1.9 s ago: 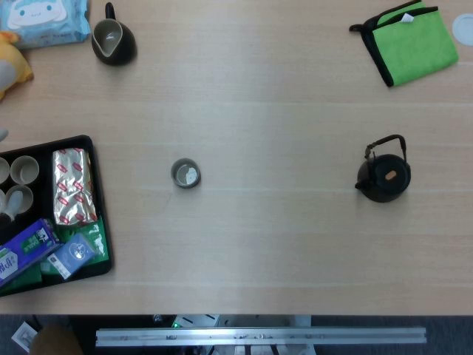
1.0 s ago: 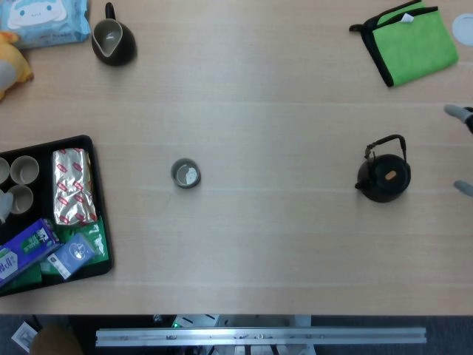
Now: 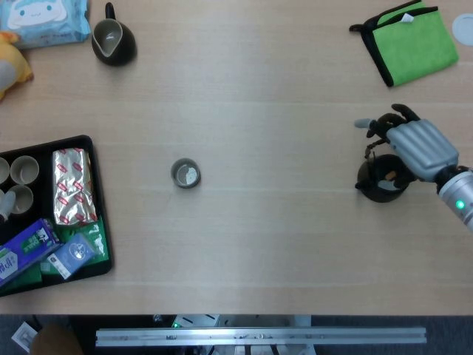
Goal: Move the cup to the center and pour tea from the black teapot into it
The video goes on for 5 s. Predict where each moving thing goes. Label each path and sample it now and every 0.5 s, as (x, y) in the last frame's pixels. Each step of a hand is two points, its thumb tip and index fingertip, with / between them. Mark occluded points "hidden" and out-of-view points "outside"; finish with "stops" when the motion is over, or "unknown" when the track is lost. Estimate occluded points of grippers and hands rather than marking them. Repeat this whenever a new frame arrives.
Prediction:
black teapot: (384, 175) (385, 179) (387, 185) (389, 188) (389, 188) (389, 188) (389, 189) (390, 195) (388, 198) (390, 182) (400, 178)
left robot hand: (13, 192)/(0, 135) (10, 193)/(0, 135) (11, 196)/(0, 137) (12, 199)/(0, 139) (10, 202)/(0, 142) (10, 205)/(0, 144) (11, 206)/(0, 145) (12, 206)/(0, 145) (9, 205)/(0, 145) (14, 204)/(1, 144) (22, 205)/(12, 144)
right robot hand: (379, 183)/(356, 124) (375, 189)/(351, 130) (394, 212)/(367, 152) (407, 228)/(383, 176) (412, 235)/(393, 200) (415, 243)/(397, 212) (416, 248)/(402, 220) (409, 247)/(408, 231) (392, 229)/(409, 218) (395, 204)/(421, 194) (396, 187)/(437, 177)

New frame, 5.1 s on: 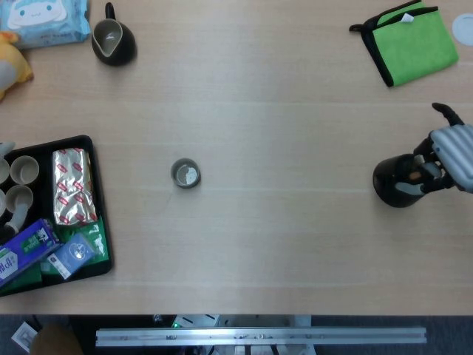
small grey teacup: (186, 173) (186, 173) (186, 173) (186, 173) (186, 173) (186, 173) (186, 173) (186, 173) (186, 173) (187, 175) (203, 177)
black teapot: (402, 178) (406, 176) (414, 174) (428, 166) (440, 161) (453, 158) (455, 157) (458, 158) (461, 159) stops
left robot hand: (24, 205)/(13, 144) (24, 205)/(14, 145) (27, 205)/(17, 145) (35, 204)/(28, 144) (76, 208)/(85, 147) (137, 204)/(156, 156) (165, 197)/(180, 155) (181, 193)/(194, 155) (185, 192)/(197, 157) (186, 191)/(197, 161) (199, 193)/(212, 163)
right robot hand: (396, 185)/(439, 175) (395, 183)/(443, 175) (404, 169)/(447, 174) (418, 162)/(458, 170) (431, 157)/(471, 168) (443, 153)/(472, 165) (445, 151)/(472, 164) (448, 152)/(472, 164) (451, 153)/(472, 165) stops

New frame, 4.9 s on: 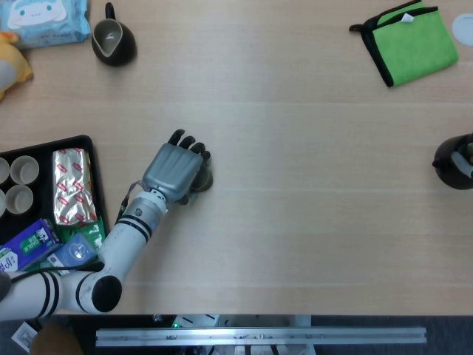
small grey teacup: (199, 177) (231, 180) (247, 180) (256, 180) stops
black teapot: (463, 160) (460, 160) (464, 161) (466, 161) (463, 160) (443, 159) (413, 158) (376, 159) (333, 158) (306, 154) (293, 150)
left robot hand: (195, 193)/(208, 163) (227, 196)/(243, 165) (244, 196)/(260, 166) (254, 197)/(273, 161) (243, 191)/(269, 142) (184, 170)/(204, 114) (122, 169)/(134, 105) (85, 185)/(92, 121) (72, 198)/(77, 134) (68, 203)/(72, 138) (67, 204)/(68, 139)
right robot hand: (453, 153)/(472, 166) (452, 153)/(472, 166) (456, 154)/(472, 166) (458, 154)/(472, 166) (454, 154)/(472, 166) (431, 157)/(462, 166) (398, 160)/(433, 165) (358, 163)/(391, 166) (314, 163)/(342, 165) (283, 162)/(308, 161) (268, 162)/(290, 159)

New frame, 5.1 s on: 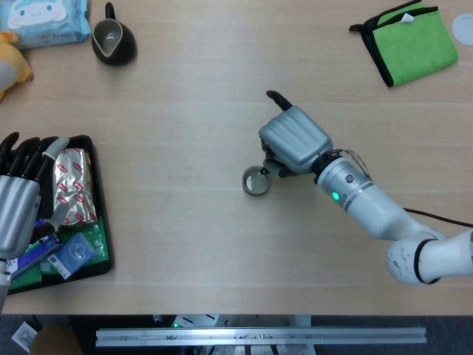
black teapot: (291, 149) (288, 145) (289, 143) (290, 142) (288, 143) (285, 146) (291, 151) (305, 144) (326, 145) (337, 148) (338, 151)
left robot hand: (67, 204)/(67, 139) (63, 206)/(64, 140) (64, 206)/(65, 140) (67, 205)/(67, 140) (65, 204)/(64, 139) (67, 204)/(65, 139) (70, 204)/(71, 140) (73, 203)/(75, 138) (77, 205)/(80, 140) (80, 206)/(86, 142) (83, 208)/(89, 144)
right robot hand: (265, 162)/(287, 158) (261, 163)/(280, 158) (263, 163)/(280, 156) (266, 163)/(281, 155) (263, 163)/(279, 155) (260, 166)/(278, 159) (266, 167)/(287, 163) (282, 152)/(305, 153) (304, 149)/(329, 152) (316, 150)/(342, 154) (321, 154)/(345, 158)

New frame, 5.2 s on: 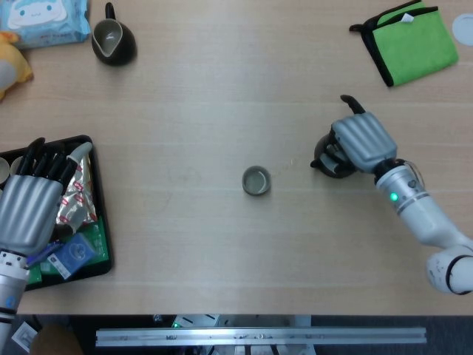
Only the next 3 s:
left robot hand: (84, 209)/(91, 145) (86, 209)/(94, 146) (88, 210)/(97, 147) (89, 211)/(97, 148) (87, 209)/(95, 146) (79, 205)/(85, 142) (68, 200)/(69, 138)
right robot hand: (322, 155)/(346, 159) (325, 158)/(346, 160) (329, 157)/(337, 147) (331, 155)/(324, 125) (340, 151)/(322, 102) (390, 144)/(378, 90) (469, 139)/(466, 81)

